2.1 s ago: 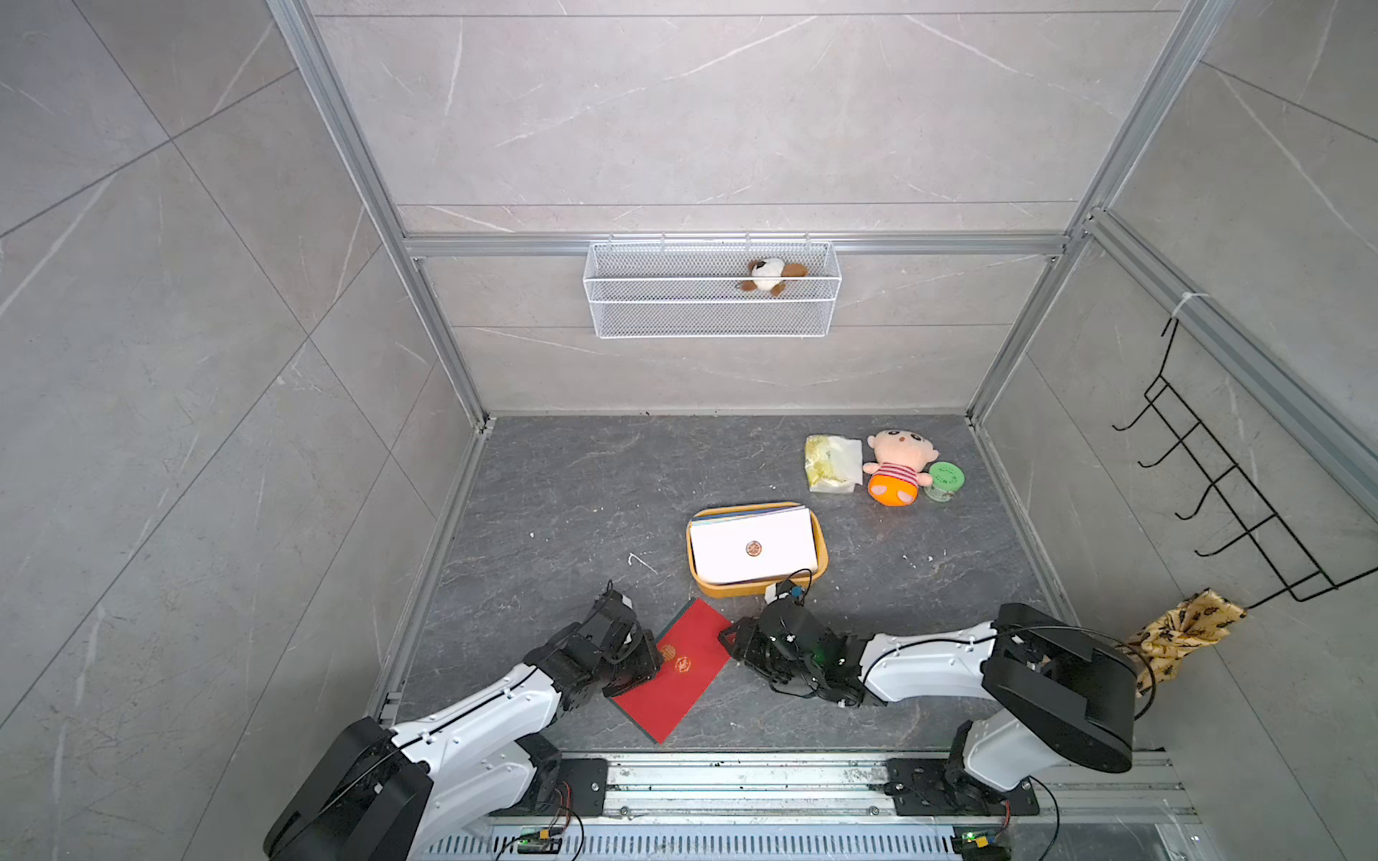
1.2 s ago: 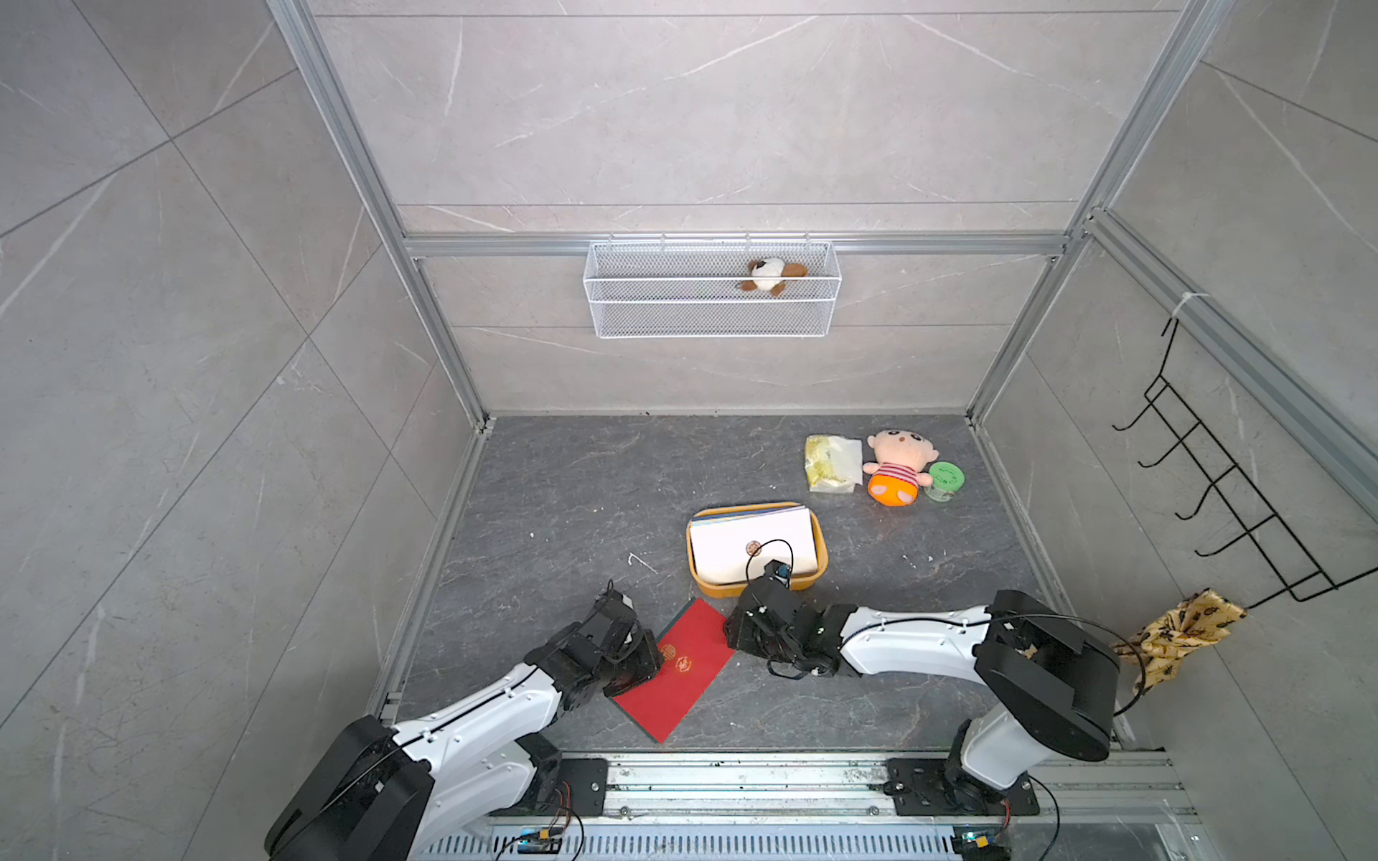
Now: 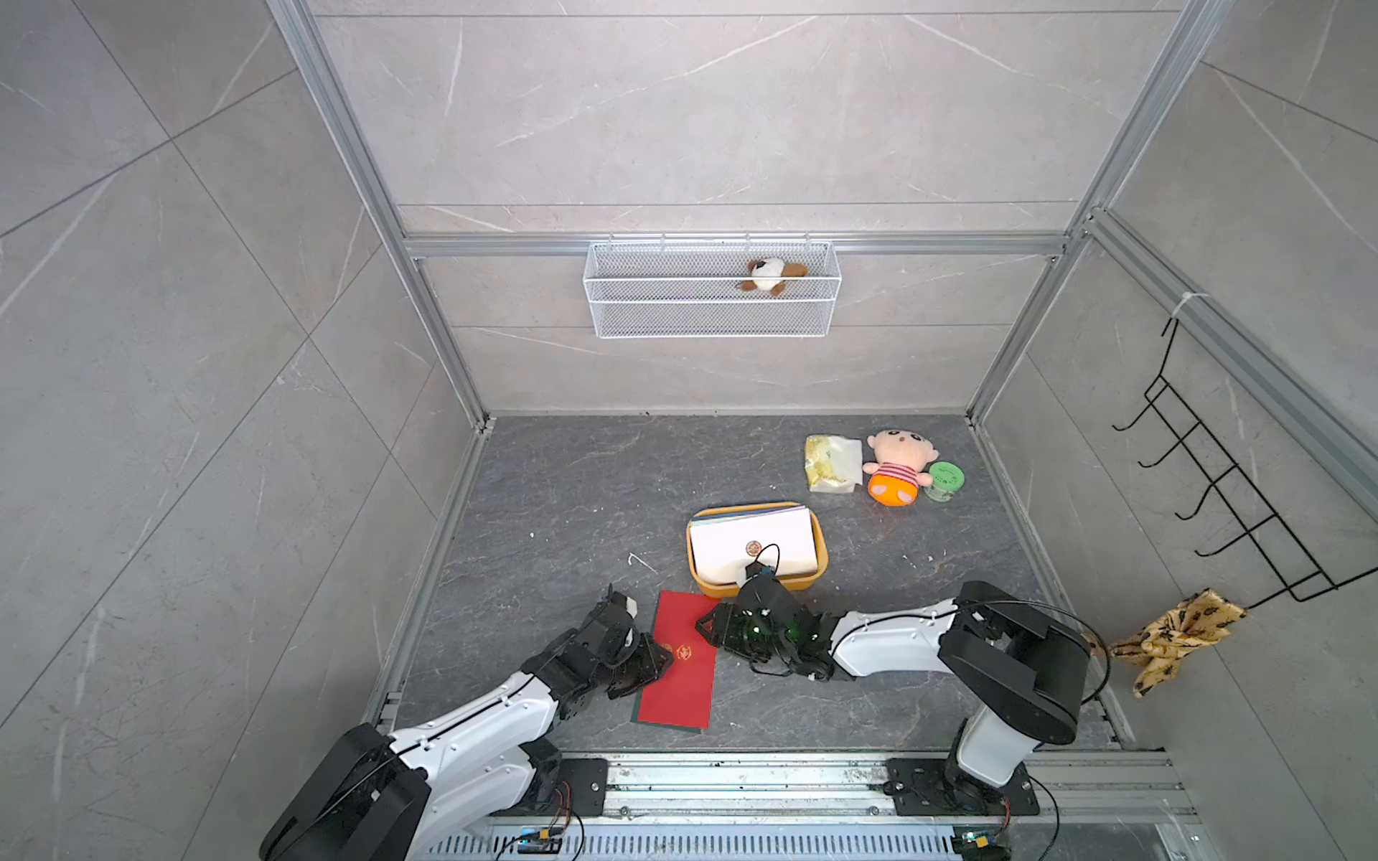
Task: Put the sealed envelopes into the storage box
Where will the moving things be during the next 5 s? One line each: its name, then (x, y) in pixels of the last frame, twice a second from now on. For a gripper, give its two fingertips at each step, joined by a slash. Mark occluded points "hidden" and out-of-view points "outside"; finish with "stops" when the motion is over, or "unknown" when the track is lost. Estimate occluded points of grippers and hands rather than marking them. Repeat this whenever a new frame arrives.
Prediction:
red envelope: (680, 659) (680, 659) (683, 661) (687, 658) (688, 652) (680, 643) (686, 624) (690, 616) (711, 557) (742, 490) (758, 532)
robot's left gripper: (669, 658)/(677, 654) (649, 641)/(668, 631) (654, 656)/(673, 647) (661, 658)/(677, 648) (665, 652)/(680, 642) (655, 647)/(674, 634) (656, 615)/(675, 606) (671, 600)/(671, 600) (688, 534)/(688, 534) (762, 468)/(762, 468) (771, 517)/(771, 517)
robot's right gripper: (697, 626)/(718, 635) (709, 633)/(732, 642) (695, 638)/(718, 647) (689, 636)/(711, 647) (693, 637)/(710, 645) (695, 642)/(696, 642) (703, 620)/(704, 620) (708, 611)/(709, 611) (778, 575)/(794, 579) (842, 595)/(866, 597) (853, 603)/(879, 605)

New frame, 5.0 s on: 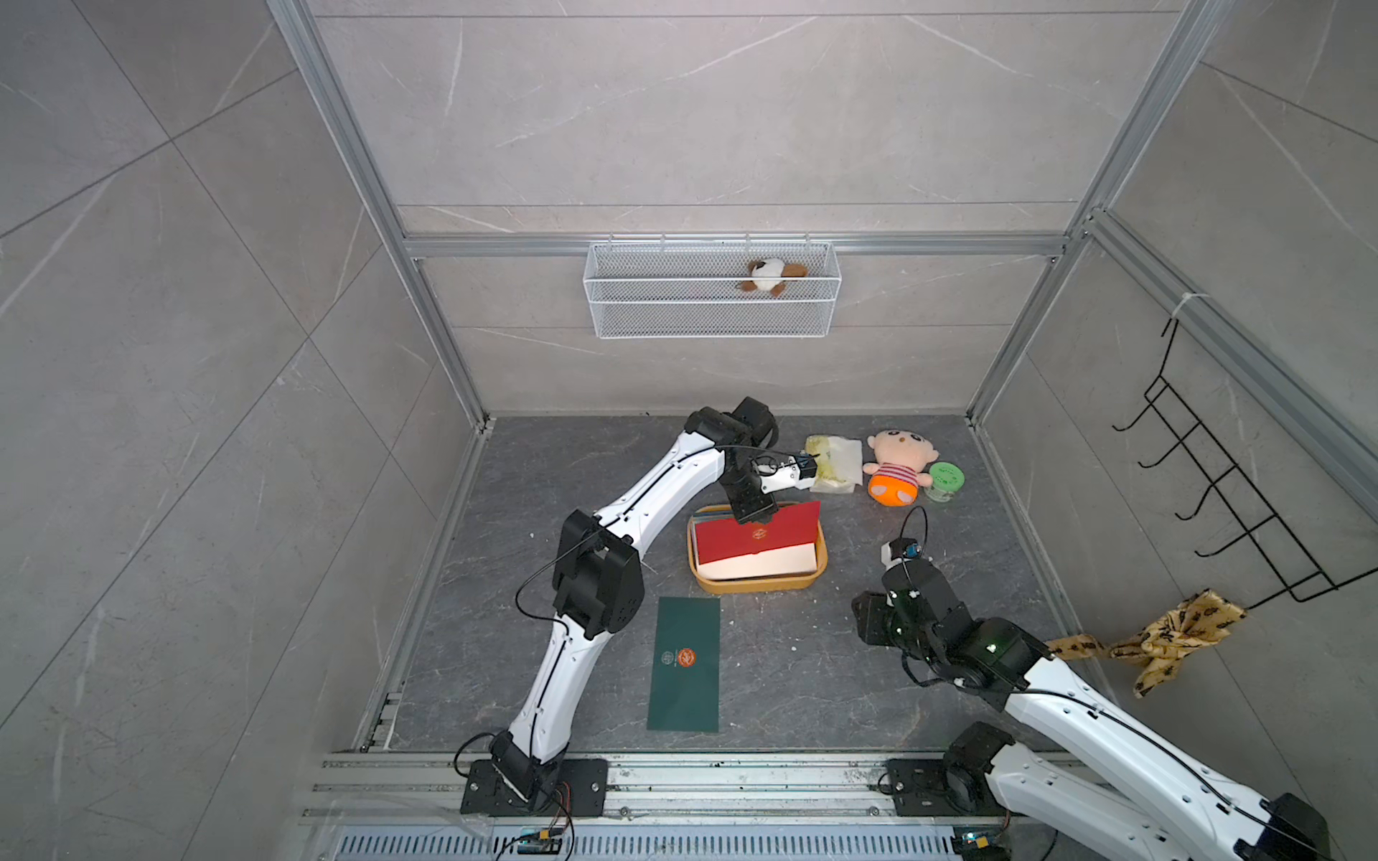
robot's left gripper: (771, 517)/(771, 517) (762, 508)/(768, 524) (694, 481)/(728, 502) (643, 641)/(667, 636) (659, 661)/(680, 652) (666, 681)/(684, 671) (661, 670)/(679, 659) (635, 606)/(654, 596) (632, 612)/(651, 602) stops
robot's right gripper: (853, 603)/(879, 605) (852, 605)/(878, 607) (824, 609)/(848, 612) (734, 650)/(758, 654) (696, 653)/(720, 658) (669, 634)/(694, 636) (687, 630)/(712, 630) (743, 685)/(769, 691) (718, 687)/(741, 701) (715, 678)/(736, 695) (717, 668)/(734, 685)

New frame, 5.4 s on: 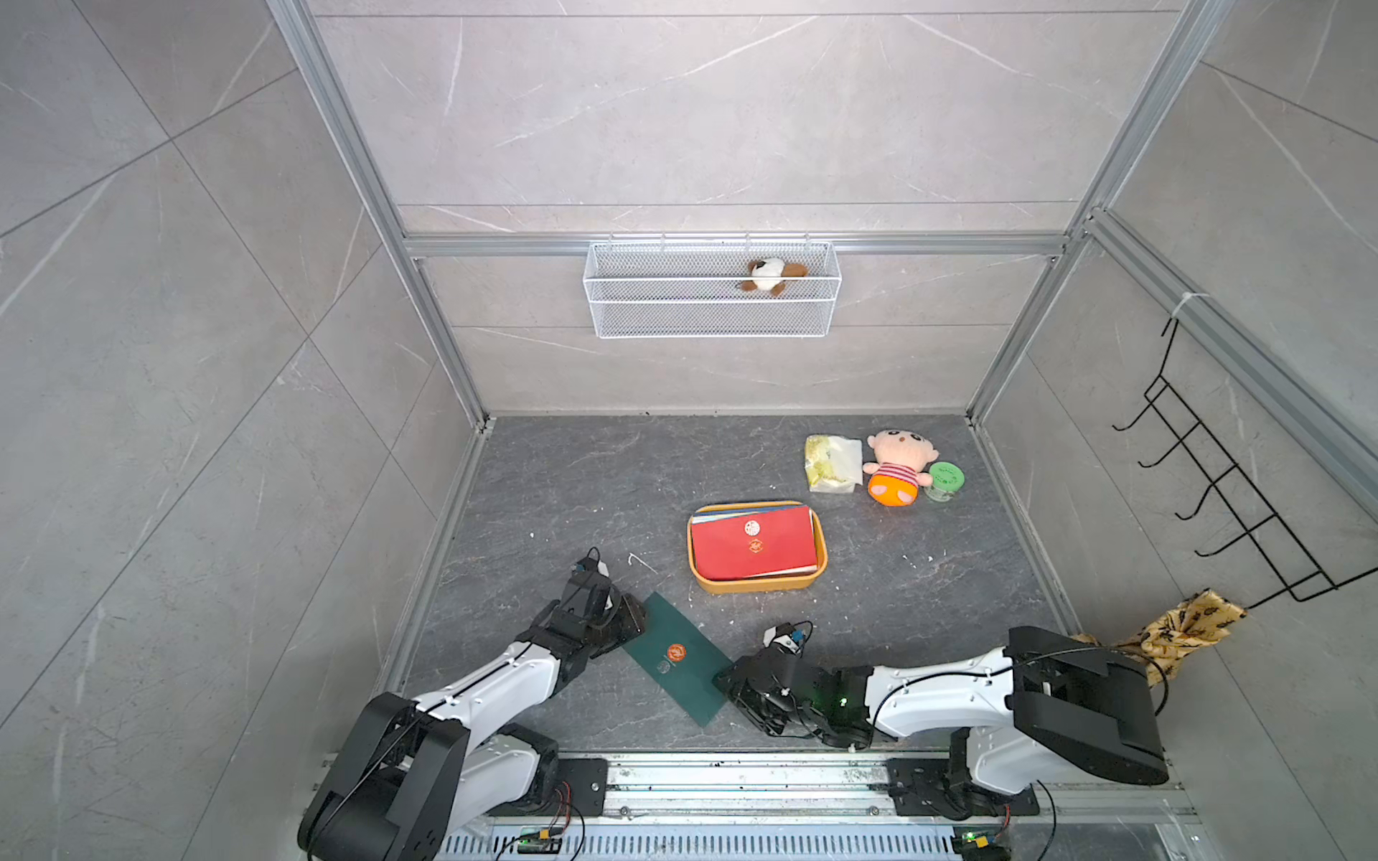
dark green envelope: (680, 659) (682, 655) (682, 648) (681, 639) (684, 639) (677, 617) (658, 560) (649, 542) (641, 528) (700, 523) (775, 521)
robot's left gripper: (634, 618)/(651, 608) (635, 617)/(652, 607) (636, 616)/(653, 606) (637, 616)/(654, 606) (637, 616)/(655, 606) (631, 621)/(658, 605) (602, 578)/(631, 552) (636, 555)/(639, 539) (637, 536)/(637, 536) (689, 477)/(689, 477) (778, 519)/(778, 519)
robot's right gripper: (714, 680)/(733, 697) (715, 676)/(732, 694) (707, 662)/(722, 678) (708, 648)/(720, 664) (707, 644)/(713, 655) (711, 659)/(711, 660) (679, 583)/(680, 584) (685, 573)/(686, 574) (684, 574)/(695, 580) (817, 552)/(834, 554) (858, 574)/(879, 576)

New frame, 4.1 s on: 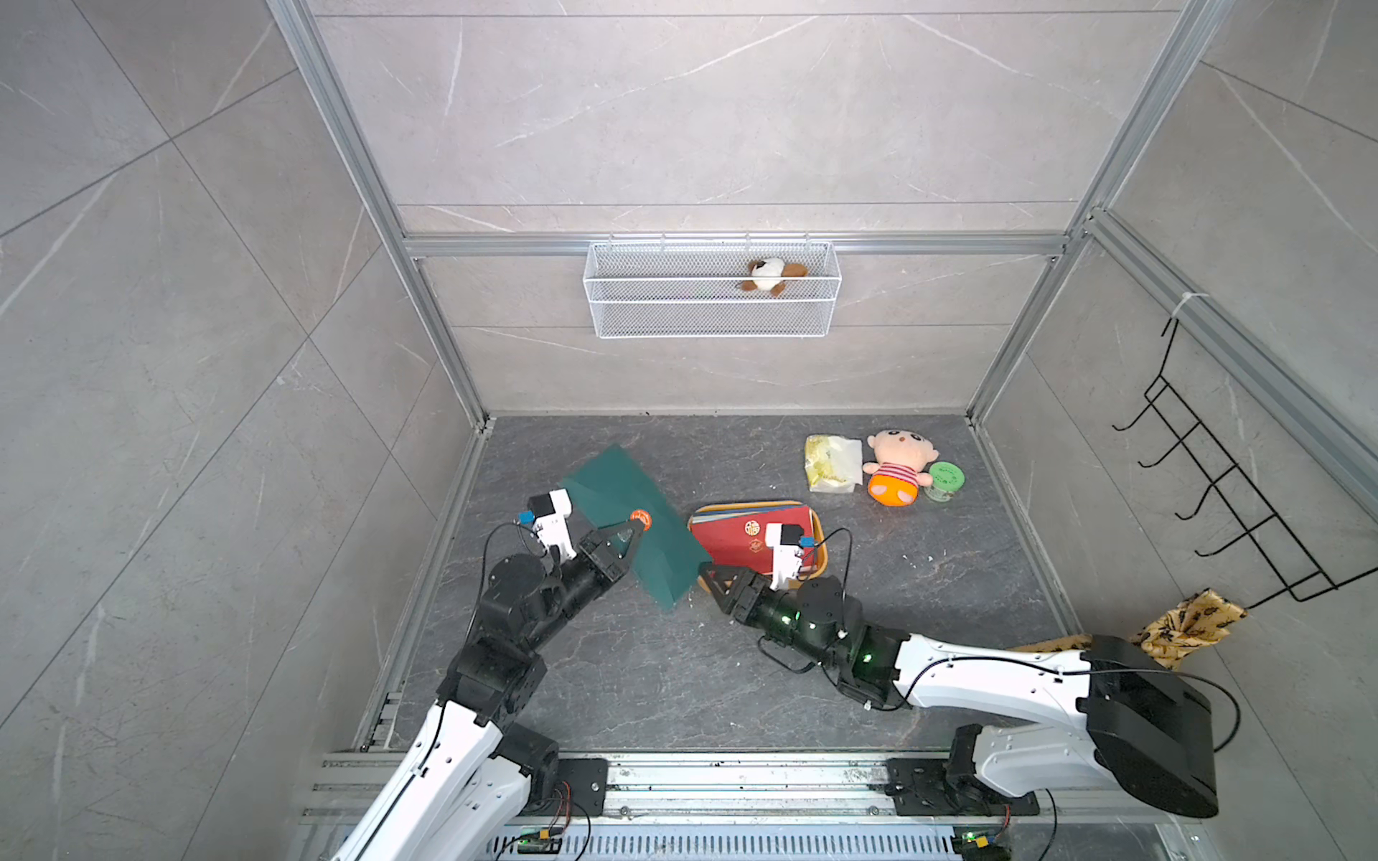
dark green envelope: (640, 525) (715, 523) (772, 524) (759, 539) stops
robot's left gripper: (638, 525)/(638, 525) (715, 486)/(715, 486) (775, 526)/(775, 527) (764, 538)/(765, 540) (753, 523)/(759, 543) (684, 454)/(716, 469) (652, 526)/(680, 527) (650, 531)/(678, 531) (650, 535)/(678, 535) (654, 536)/(681, 536) (680, 505)/(703, 501)
robot's right gripper: (700, 568)/(714, 574) (837, 554)/(856, 556) (860, 577)/(882, 579) (864, 581)/(886, 583) (864, 581)/(886, 584) (841, 566)/(862, 568) (788, 487)/(804, 489) (773, 493)/(789, 495) (773, 501)/(788, 503) (775, 504)/(789, 506) (781, 485)/(796, 488)

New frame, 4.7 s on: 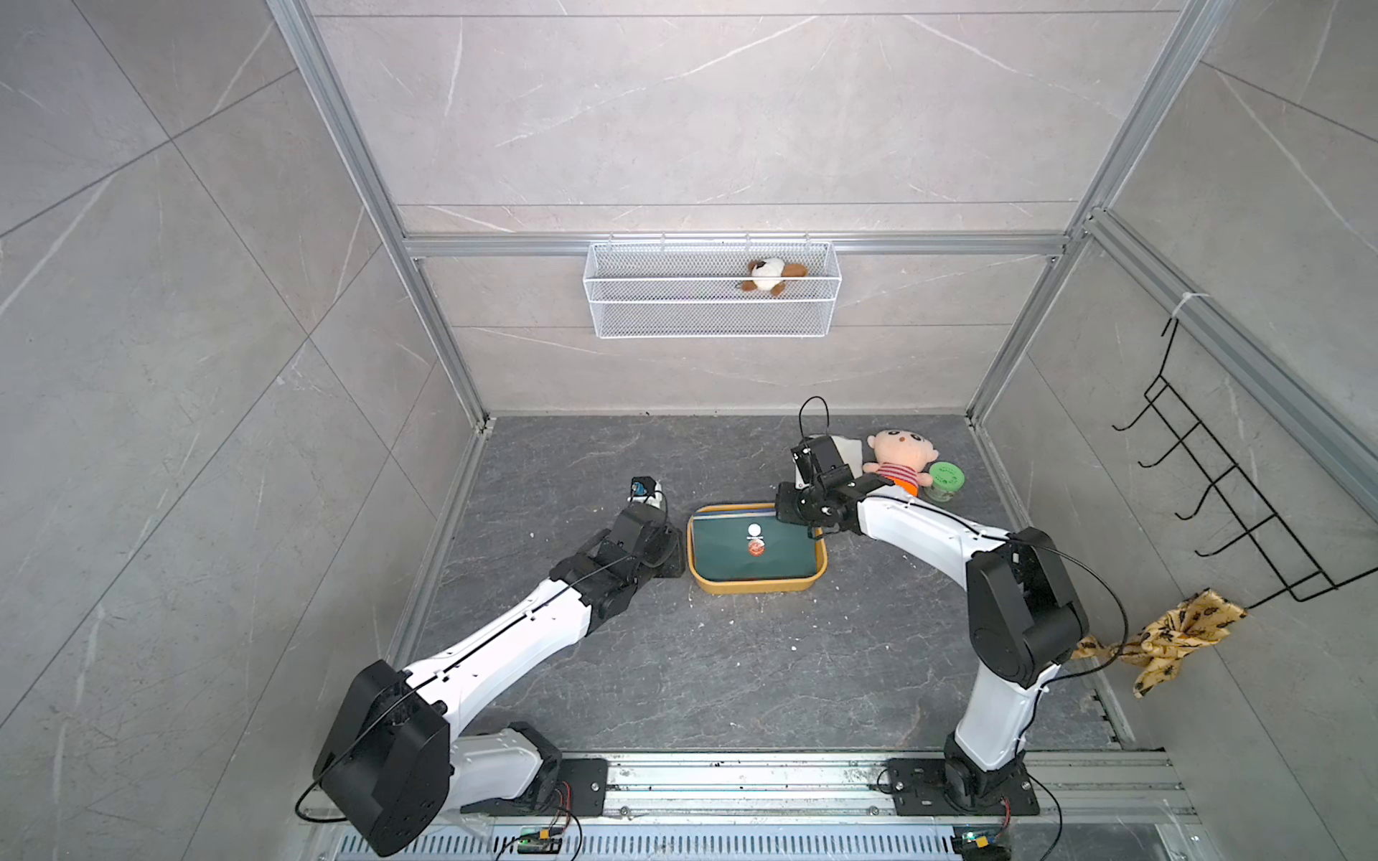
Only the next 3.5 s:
robot's left gripper: (656, 536)/(684, 535) (702, 489)/(720, 485) (723, 495)/(738, 492) (719, 506)/(736, 503) (622, 493)/(672, 483) (508, 581)/(560, 561) (501, 562)/(550, 545) (497, 545)/(547, 530)
robot's right gripper: (777, 505)/(791, 507) (787, 489)/(803, 492) (804, 505)/(821, 508) (804, 507)/(821, 511) (836, 501)/(861, 506) (891, 546)/(944, 553) (905, 530)/(955, 538) (896, 527)/(950, 534)

